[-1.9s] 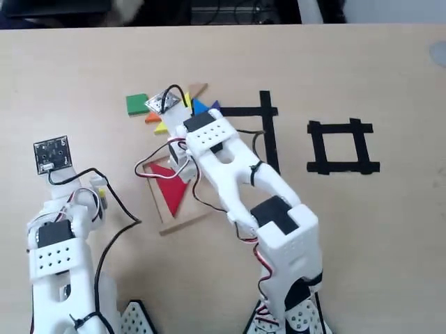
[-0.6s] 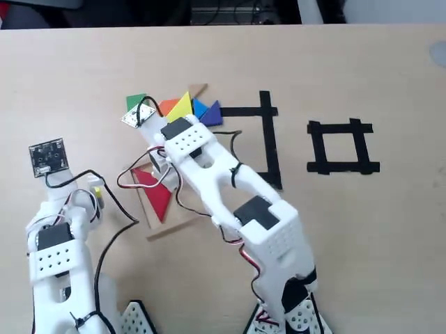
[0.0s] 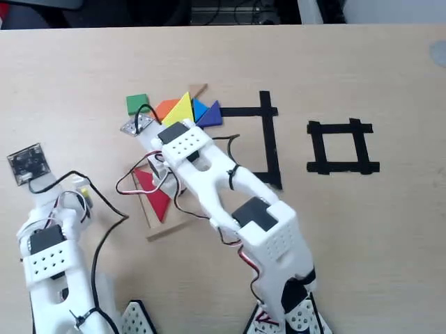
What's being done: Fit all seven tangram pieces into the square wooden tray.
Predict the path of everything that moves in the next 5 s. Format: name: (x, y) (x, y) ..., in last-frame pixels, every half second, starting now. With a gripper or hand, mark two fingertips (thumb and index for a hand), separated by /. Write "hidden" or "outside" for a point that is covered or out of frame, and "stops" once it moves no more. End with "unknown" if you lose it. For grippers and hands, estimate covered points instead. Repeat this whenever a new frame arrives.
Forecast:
square wooden tray: (174, 191) (170, 188) (170, 188) (170, 188) (178, 185) (184, 182) stops
large red triangle: (156, 193) (148, 191) (148, 191) (148, 191) (155, 185) (162, 179) stops
left gripper: (74, 207)/(81, 205) (61, 214)/(68, 209) stops
right gripper: (169, 191)/(177, 186) (156, 202)/(164, 196) (171, 182)/(179, 177) (186, 181)/(194, 175) (200, 178)/(208, 173) (208, 160)/(216, 155) (204, 145)/(211, 140) (194, 141)/(201, 135) (187, 137)/(194, 131) (189, 138)/(196, 132) (235, 103)/(243, 98)

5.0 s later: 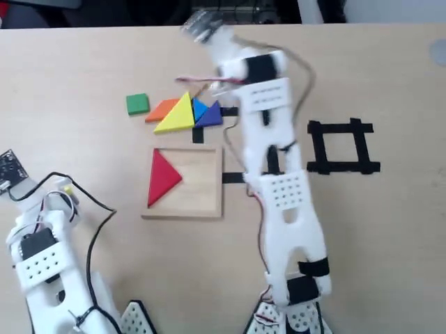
orange parallelogram: (162, 111) (162, 111) (162, 111) (162, 111) (162, 111) (162, 111) (162, 111) (162, 111) (162, 110) (161, 111) (157, 120)
left gripper: (61, 212)/(68, 208) (61, 212)/(68, 208) (70, 207)/(77, 204) (94, 171)/(102, 170) (131, 131)/(140, 132) (154, 119)/(163, 120) (160, 118)/(170, 120) (163, 118)/(174, 121) (147, 125)/(158, 131) (151, 108)/(162, 112) (152, 112)/(163, 116)
right gripper: (235, 103)/(243, 98) (255, 94)/(263, 91) (259, 98)/(268, 94) (300, 90)/(310, 88) (321, 116)/(331, 115) (313, 155)/(323, 153) (310, 167)/(320, 165) (309, 169)/(319, 166) (305, 169)/(315, 166) (297, 169)/(307, 166) (295, 169)/(305, 166)

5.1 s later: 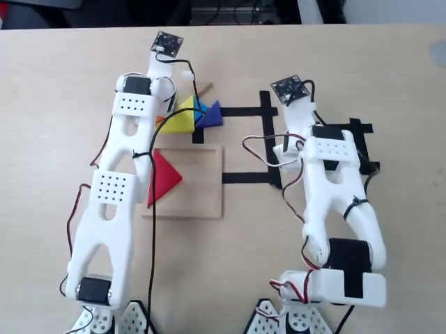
orange parallelogram: (156, 122) (139, 135) stops
left gripper: (153, 113)/(164, 118) (135, 119)/(146, 124) (59, 116)/(70, 114) (82, 127)/(93, 125) (130, 87)/(140, 87) (153, 82)/(163, 84) (155, 85)/(166, 87) (124, 93)/(134, 92) (92, 100)/(102, 98) (77, 129)/(87, 127) (75, 136)/(85, 134)
right gripper: (295, 169)/(305, 166) (293, 152)/(303, 149) (277, 94)/(287, 91) (259, 95)/(268, 90) (292, 91)/(301, 88) (339, 94)/(348, 92) (325, 101)/(334, 99) (303, 100)/(312, 97) (280, 99)/(289, 95) (276, 99)/(284, 95) (263, 104)/(270, 99)
hand on the left: outside outside outside outside (155, 319)/(121, 288) (175, 322)/(153, 284) (176, 324)/(153, 284) outside outside outside outside
hand on the right: outside outside (260, 308)/(273, 286) (262, 296)/(265, 271) (364, 332)/(394, 321) outside outside outside (296, 326)/(305, 313) (296, 324)/(306, 311) (265, 324)/(281, 307)

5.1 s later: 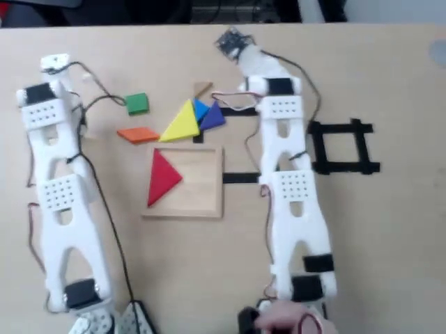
left gripper: (75, 136)/(85, 134) (76, 137)/(86, 135) (80, 131)/(90, 129) (104, 107)/(114, 106) (121, 94)/(131, 94) (111, 102)/(121, 102) (111, 139)/(121, 138) (115, 144)/(126, 142) (129, 132)/(139, 131) (148, 111)/(158, 112) (168, 89)/(178, 92)
right gripper: (259, 106)/(267, 100) (264, 104)/(271, 99) (293, 94)/(301, 89) (332, 84)/(342, 83) (340, 95)/(350, 95) (333, 152)/(343, 151) (321, 188)/(331, 187) (315, 194)/(325, 193) (315, 196)/(325, 195) (319, 196)/(329, 195) (323, 195)/(332, 195)

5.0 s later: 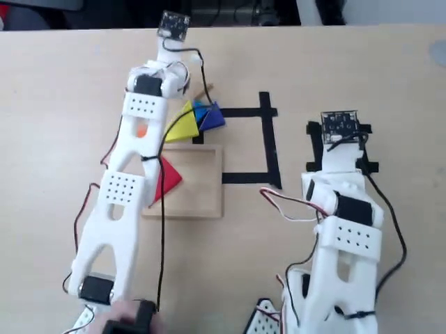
left gripper: (168, 89)/(178, 92) (176, 77)/(185, 79) (177, 85)/(186, 87) (175, 91)/(185, 94) (175, 86)/(185, 89) (175, 82)/(185, 84) (164, 78)/(174, 80) (111, 79)/(121, 78) (38, 98)/(47, 94) (49, 124)/(58, 120) (71, 135)/(80, 132)
right gripper: (323, 195)/(332, 195) (323, 196)/(333, 196) (323, 196)/(332, 196) (323, 196)/(332, 196) (323, 196)/(332, 196) (323, 196)/(332, 196) (322, 194)/(332, 194) (312, 180)/(321, 179) (274, 137)/(282, 133) (273, 110)/(281, 106) (275, 76)/(284, 75)
hand on the left: (161, 328)/(135, 303) (183, 317)/(154, 294) (173, 331)/(154, 309) (170, 333)/(150, 319) (167, 330)/(143, 311) (163, 327)/(136, 303) (151, 325)/(122, 301) outside outside outside outside
hand on the right: outside outside outside outside outside outside outside outside outside (260, 330)/(295, 313) (226, 316)/(268, 292)

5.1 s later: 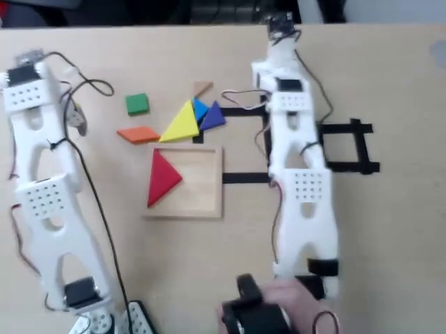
left gripper: (74, 136)/(84, 133) (94, 117)/(104, 115) (122, 100)/(132, 98) (162, 85)/(171, 87) (162, 76)/(172, 78) (143, 76)/(153, 77) (115, 94)/(125, 94) (84, 118)/(93, 116) (76, 134)/(86, 131) (75, 138)/(84, 135) (75, 138)/(85, 135)
right gripper: (275, 72)/(284, 71) (271, 72)/(280, 72) (272, 74)/(281, 73) (279, 75)/(288, 74) (272, 75)/(281, 74) (269, 67)/(278, 66) (293, 70)/(302, 70) (324, 80)/(333, 81) (345, 90)/(354, 93) (329, 83)/(338, 85) (310, 74)/(319, 75)
hand on the left: outside outside (97, 327)/(66, 310) (159, 315)/(136, 293) (129, 314)/(103, 294) (136, 328)/(91, 317) outside outside outside outside outside
hand on the right: (220, 313)/(263, 288) (219, 313)/(262, 290) (225, 313)/(268, 292) (245, 310)/(288, 293) (226, 308)/(268, 291) (215, 305)/(256, 287) (275, 310)/(314, 292) outside outside outside (314, 315)/(346, 310)

